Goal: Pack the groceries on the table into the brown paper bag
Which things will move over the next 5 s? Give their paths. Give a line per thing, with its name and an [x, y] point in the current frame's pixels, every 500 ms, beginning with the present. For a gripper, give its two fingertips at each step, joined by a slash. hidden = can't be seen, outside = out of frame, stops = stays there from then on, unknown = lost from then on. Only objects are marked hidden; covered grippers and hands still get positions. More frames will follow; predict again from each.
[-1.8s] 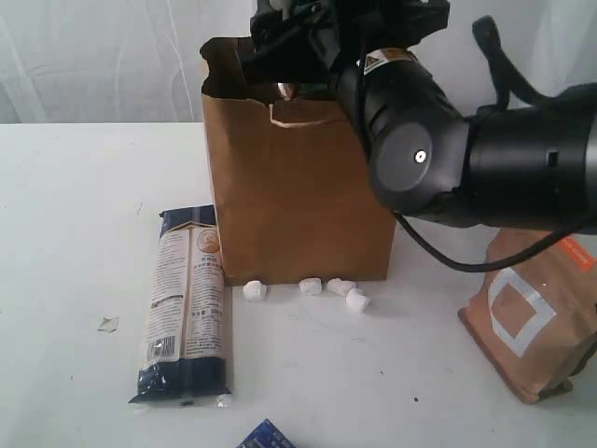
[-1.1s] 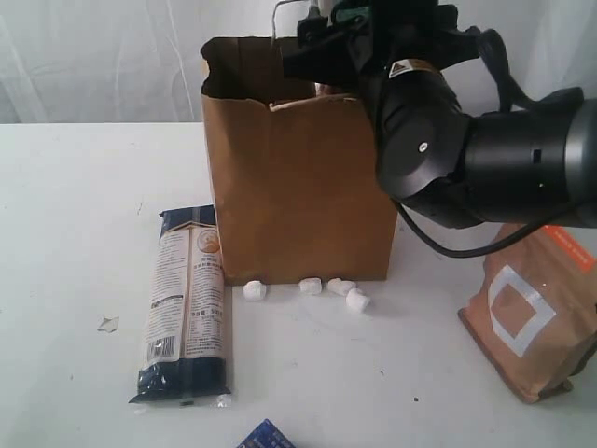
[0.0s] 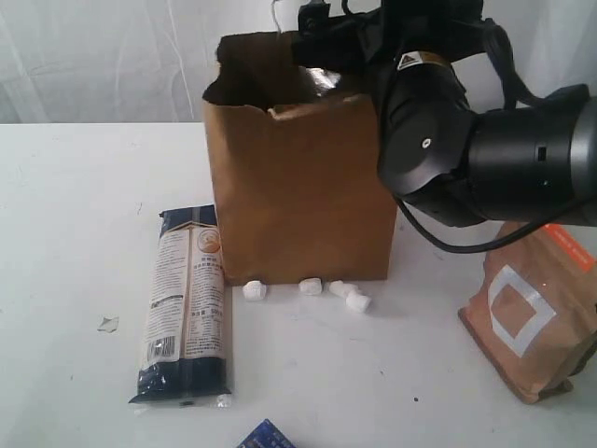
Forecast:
clear jar with gold lid: [325, 78] [298, 103] stops
robot's right gripper: [322, 4]/outside [322, 1]/outside outside [574, 18]/outside outside outside [580, 94]/[583, 94] [563, 52]/[564, 52] outside [469, 162]/[563, 130] [470, 184]/[570, 156]

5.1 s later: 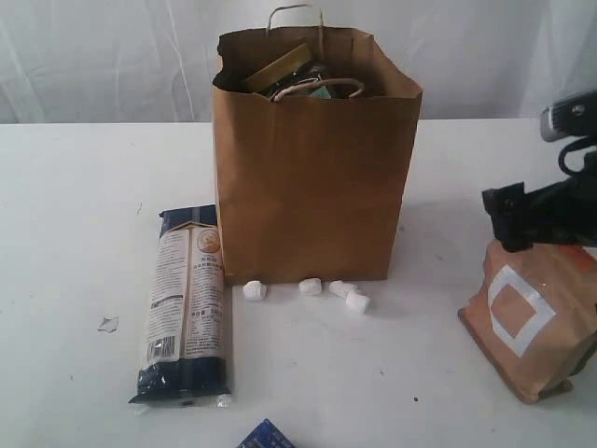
clear jar with gold lid: [298, 103] [298, 103] [298, 103] [298, 103] [298, 103] [298, 103] [298, 103] [298, 103] [298, 103] [298, 103] [281, 114]
brown pouch with orange label: [535, 301] [535, 301] [535, 301] [526, 306] [519, 302] [520, 264] [547, 139] [543, 4] [442, 2] [396, 2] [390, 39]
robot's right gripper: [492, 203]/[595, 177] [502, 214]/outside [471, 255]/[567, 235] [461, 295]/[552, 278] [486, 297]/[528, 291] [484, 249]/[523, 243] [542, 89]/[586, 82] outside outside outside [392, 10]/[407, 12]

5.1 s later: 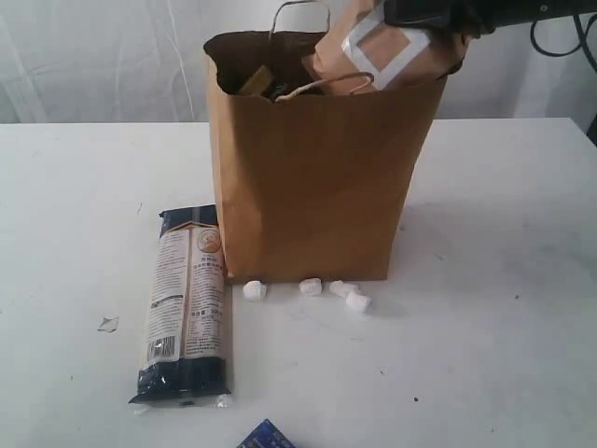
brown pouch with orange label: [390, 45] [388, 69] stops
robot's left gripper: outside outside outside outside outside outside outside outside outside [100, 329]/[103, 329] [199, 297]/[230, 353]
robot's right gripper: [388, 11]/[404, 13] [382, 47]/[403, 42] [381, 39]/[408, 34] outside outside [595, 65]/[595, 65] outside outside [587, 297]/[587, 297] [590, 286]/[590, 286] [593, 273]/[594, 273]

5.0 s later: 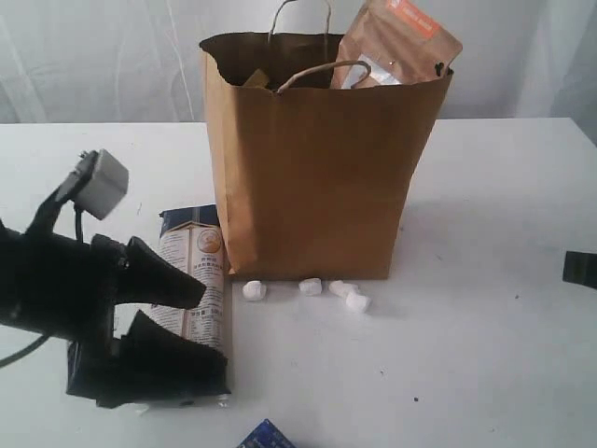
brown pouch with orange label: [388, 71] [388, 71] [388, 71] [388, 71] [388, 71] [388, 71] [388, 71] [388, 71] [388, 71] [383, 74] [375, 79]
small blue carton: [266, 442] [265, 442] [252, 441] [176, 318] [51, 155] hidden hidden [200, 6] [235, 9] [261, 22] hidden
robot's left gripper: [201, 300]/[232, 358] [210, 420]/outside outside [218, 387]/outside outside/[16, 106] outside outside outside outside [269, 2]/[302, 21] outside/[295, 1]
robot's right gripper: [593, 273]/[594, 273] [592, 279]/[592, 279] [594, 272]/[594, 272] outside outside [594, 272]/[594, 272] [592, 280]/[592, 280] [588, 294]/[588, 294] stops

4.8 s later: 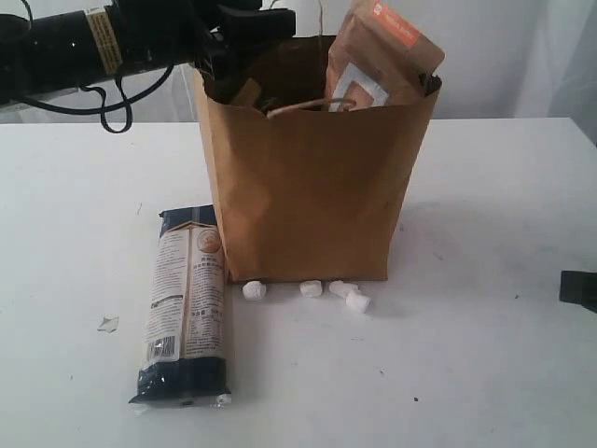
robot's left gripper: outside/[301, 14] outside outside outside [43, 228]/[45, 230] [68, 267]/[71, 266] outside/[3, 314] [120, 379]/[120, 384] [15, 169]/[19, 169] [132, 242]/[158, 249] [134, 229]/[212, 217]

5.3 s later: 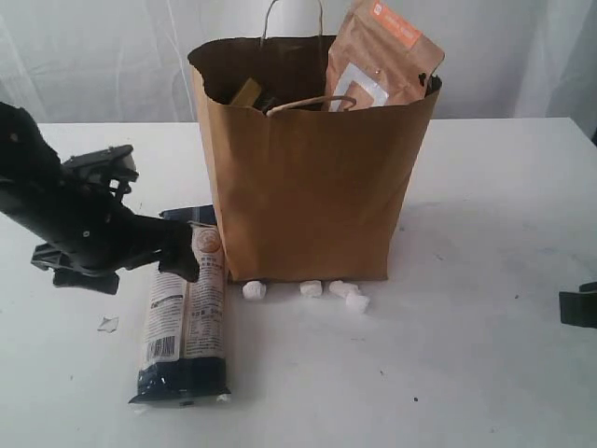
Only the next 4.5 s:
blue and white noodle packet: [186, 306] [186, 306] [186, 306] [186, 306] [186, 306] [157, 306] [123, 269] [58, 153] [72, 38] [145, 3]
robot's left gripper: [123, 288]/[204, 264] [133, 286]/[212, 271] [159, 283]/[237, 276] [163, 284]/[239, 277] [163, 286]/[238, 275] [159, 289]/[202, 288] [125, 238]/[160, 243] [30, 139]/[70, 139] outside outside
robot's right gripper: [587, 300]/[587, 300] [586, 300]/[587, 300] [586, 301]/[586, 301] [581, 325]/[581, 325] [581, 326]/[581, 326] [580, 328]/[580, 328] stops

